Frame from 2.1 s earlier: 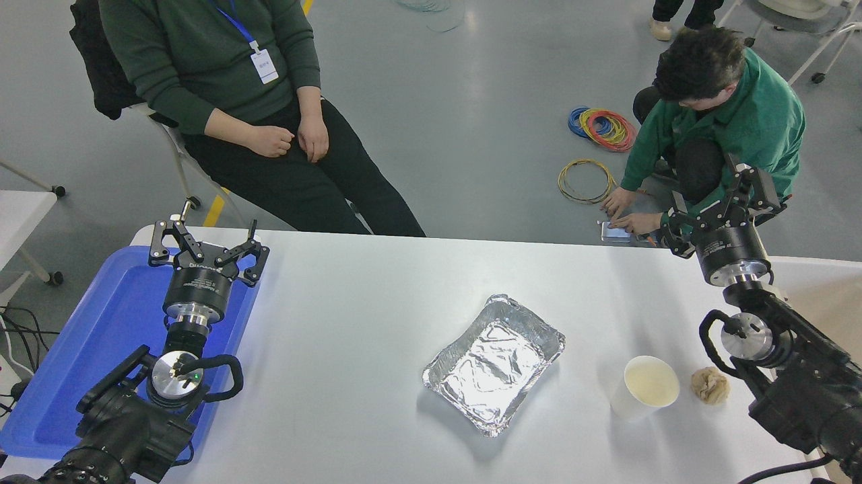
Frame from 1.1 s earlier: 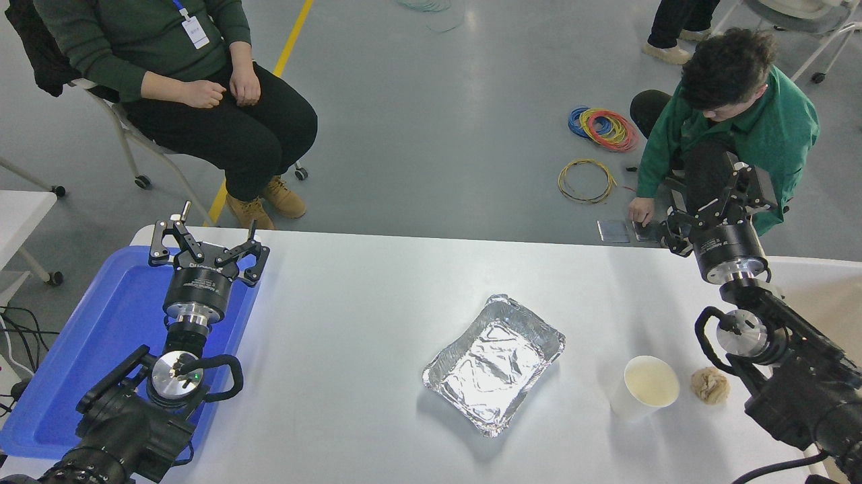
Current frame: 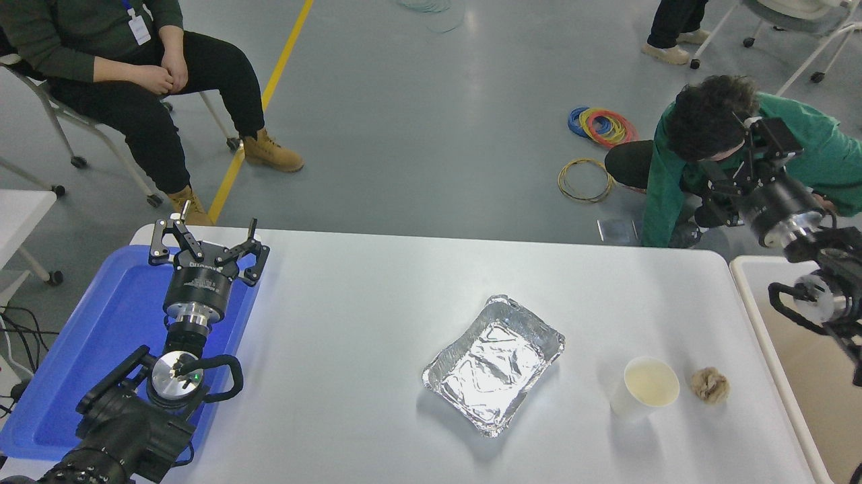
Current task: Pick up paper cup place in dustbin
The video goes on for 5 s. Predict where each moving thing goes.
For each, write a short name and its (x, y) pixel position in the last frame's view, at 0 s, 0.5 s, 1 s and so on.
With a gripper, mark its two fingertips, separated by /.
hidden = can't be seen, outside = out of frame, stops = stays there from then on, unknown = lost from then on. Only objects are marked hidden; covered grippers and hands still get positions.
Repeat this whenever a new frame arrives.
white paper cup: (644, 389) (644, 389) (644, 389) (644, 389) (644, 389) (644, 389) (644, 389) (644, 389) (644, 387) (648, 373) (667, 316)
robot's right gripper: (730, 113)/(708, 161) (665, 150)/(695, 182) (697, 176)/(756, 191) (692, 203)/(758, 210) (677, 283)/(741, 288) (661, 334)/(720, 335) (660, 367)/(714, 365) (651, 381)/(699, 381) (659, 392)/(670, 391) (665, 377)/(665, 377) (689, 309)/(689, 309)

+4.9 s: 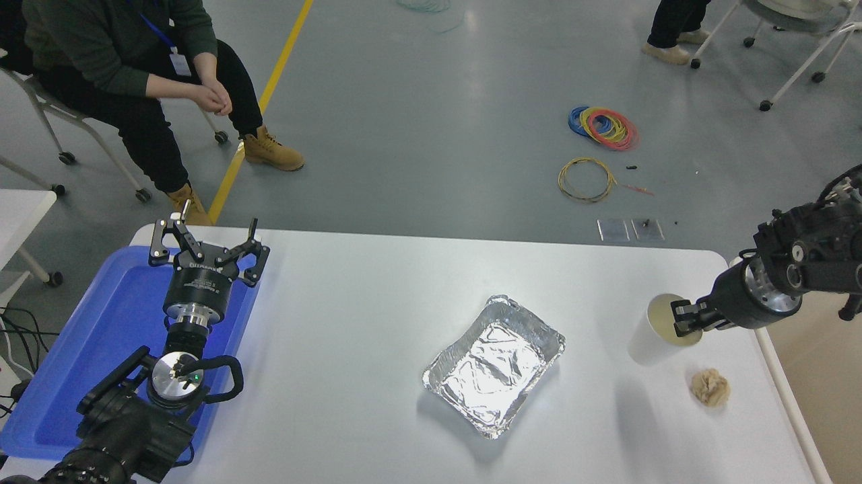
white paper cup: (664, 329) (684, 244) (696, 199) (731, 188) (824, 198) hidden hidden (851, 338) (833, 354) (823, 360) hidden
robot's right gripper: (684, 327)/(684, 327) (708, 232)/(708, 232) (719, 201)/(719, 201) (758, 191)/(758, 191) (856, 205)/(856, 205) outside outside outside (860, 366)/(860, 366) (841, 341)/outside outside

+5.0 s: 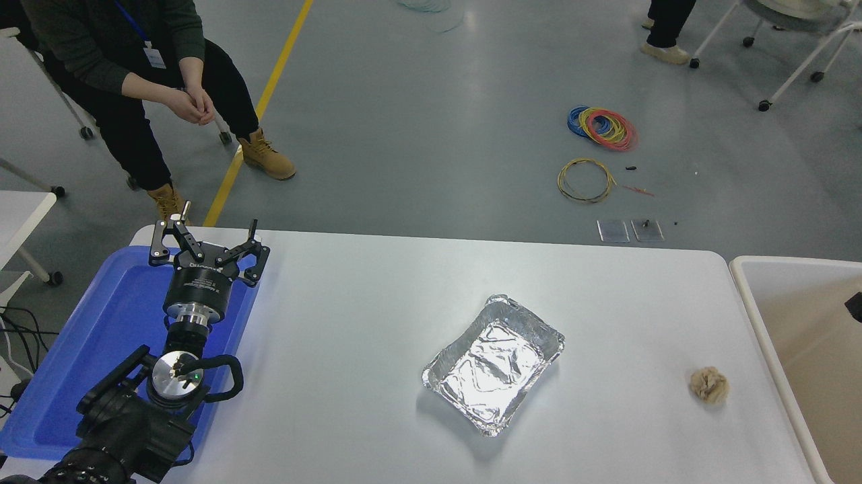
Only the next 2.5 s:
robot's right gripper: outside (822, 212)/outside (752, 147)/(808, 171) (684, 165)/(741, 184) (665, 249)/(731, 258) (651, 298)/(720, 298)

